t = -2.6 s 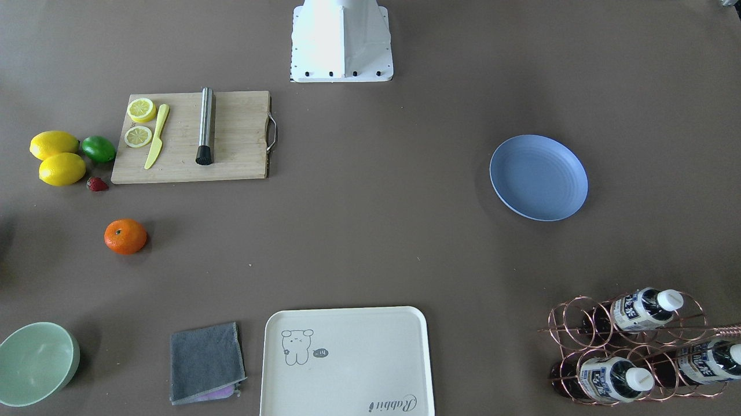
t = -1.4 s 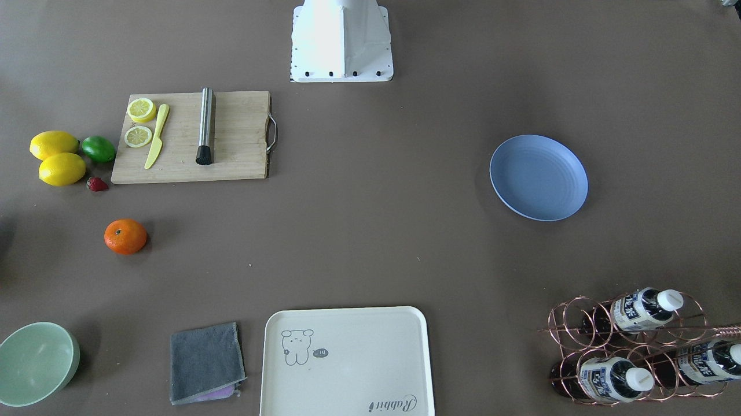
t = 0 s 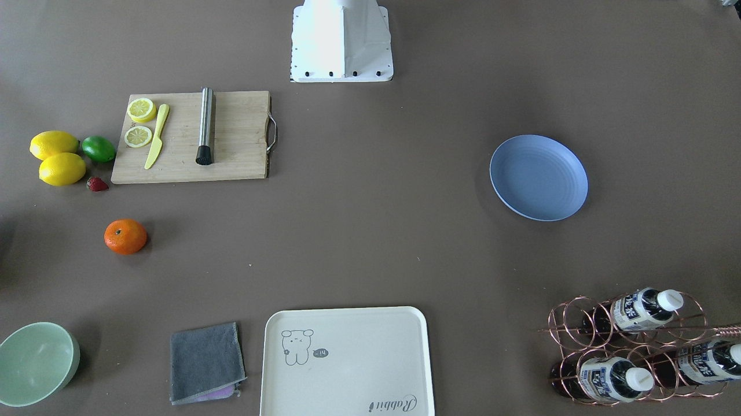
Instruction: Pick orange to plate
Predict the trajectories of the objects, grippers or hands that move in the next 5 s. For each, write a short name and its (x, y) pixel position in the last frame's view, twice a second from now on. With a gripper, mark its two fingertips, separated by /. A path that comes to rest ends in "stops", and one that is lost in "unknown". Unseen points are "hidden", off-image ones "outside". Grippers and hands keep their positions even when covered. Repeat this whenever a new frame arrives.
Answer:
blue plate: (538, 178) (538, 178) (538, 178) (538, 178) (538, 178) (538, 178) (515, 180) (485, 183) (443, 188) (392, 194) (341, 200)
robot's left gripper: outside outside/(725, 163) (682, 180)/(644, 169) (624, 185)/(593, 176) (599, 188)/(576, 182) (589, 188)/(568, 183) (575, 186)/(570, 185) (546, 183)/(544, 183) (451, 196)/(448, 195) (394, 197)/(392, 196) (393, 203)/(382, 202)
robot's right gripper: outside outside (5, 186)/outside (45, 192)/outside (49, 191)/outside (51, 192)/(1, 190) (51, 192)/(2, 190) (52, 192)/(3, 190) (54, 192)/(5, 191) (59, 192)/(9, 191) (63, 192)/(14, 192)

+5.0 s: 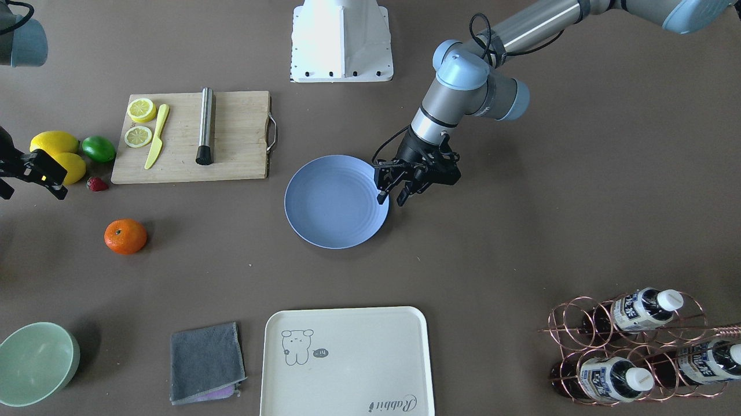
orange: (125, 237) (125, 237) (125, 237) (125, 237) (125, 237) (128, 237) (130, 237) (180, 228) (284, 208) (318, 204) (336, 203)
robot's left gripper: (398, 203)/(383, 202) (501, 193)/(460, 189) (692, 190)/(644, 179) outside/(725, 165) outside/(726, 160) outside/(726, 158) outside/(725, 158) outside/(725, 158) outside/(725, 158) outside/(721, 156) outside/(720, 154)
robot's right gripper: (64, 193)/(15, 192) (89, 206)/(40, 207) (114, 214)/(65, 217) (132, 228)/(84, 231) (140, 234)/(93, 236) (146, 240)/(102, 244) (157, 238)/(115, 241) (184, 230)/(150, 232) (301, 212)/(267, 207) (347, 210)/(315, 203) (356, 205)/(318, 196)

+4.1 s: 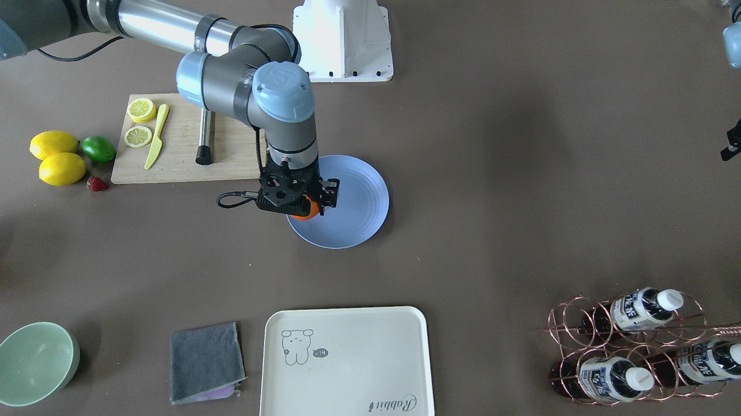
orange: (303, 205) (322, 204) (338, 203) stops
robot's left gripper: outside/(725, 158) outside/(721, 156) outside/(720, 154) outside/(720, 154) outside/(722, 144) outside outside outside outside stops
robot's right gripper: (316, 211)/(283, 206) (349, 208)/(318, 202) (359, 203)/(319, 195) (358, 195)/(314, 187) (265, 212)/(214, 205) (84, 221)/(24, 222) outside outside outside stops

